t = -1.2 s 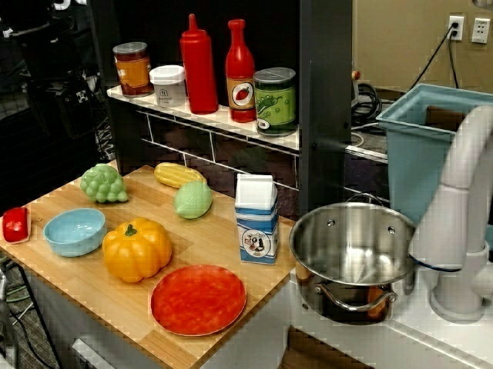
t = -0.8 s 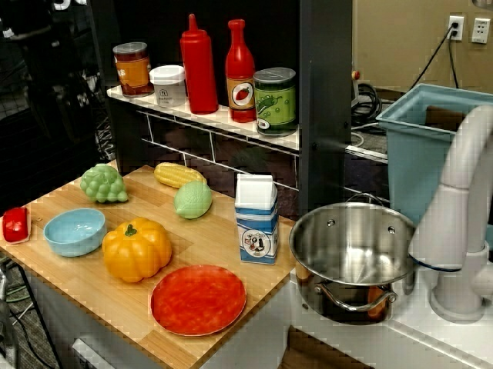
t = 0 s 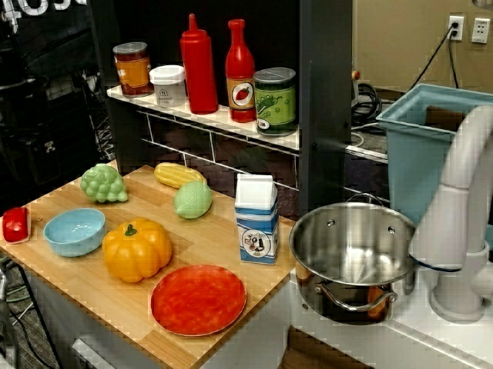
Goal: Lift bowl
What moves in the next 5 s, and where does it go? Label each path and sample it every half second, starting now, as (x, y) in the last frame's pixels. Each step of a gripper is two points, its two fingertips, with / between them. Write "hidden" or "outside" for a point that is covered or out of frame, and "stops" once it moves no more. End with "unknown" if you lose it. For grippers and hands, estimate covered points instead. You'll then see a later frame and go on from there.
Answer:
light blue bowl: (75, 232) (75, 232) (75, 232) (75, 232) (74, 234) (71, 238) (68, 241) (67, 230) (66, 208) (66, 174) (69, 160)
black robot gripper: (18, 184)/(46, 184) (34, 205)/(60, 205) (37, 219)/(64, 219) (37, 230)/(65, 229) (38, 239)/(63, 237) (39, 243)/(58, 241) (41, 247)/(53, 244) (41, 235)/(51, 232) (41, 214)/(51, 210) (41, 182)/(50, 177) (43, 168)/(53, 163)

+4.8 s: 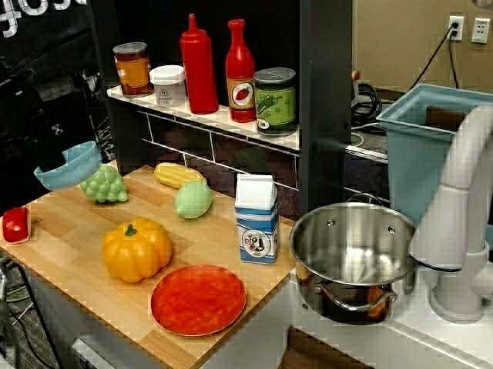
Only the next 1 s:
light blue bowl: (69, 165) (70, 152) (71, 143)
black robot gripper: (43, 174)/(53, 169) (44, 159)/(53, 154) (45, 148)/(55, 143)

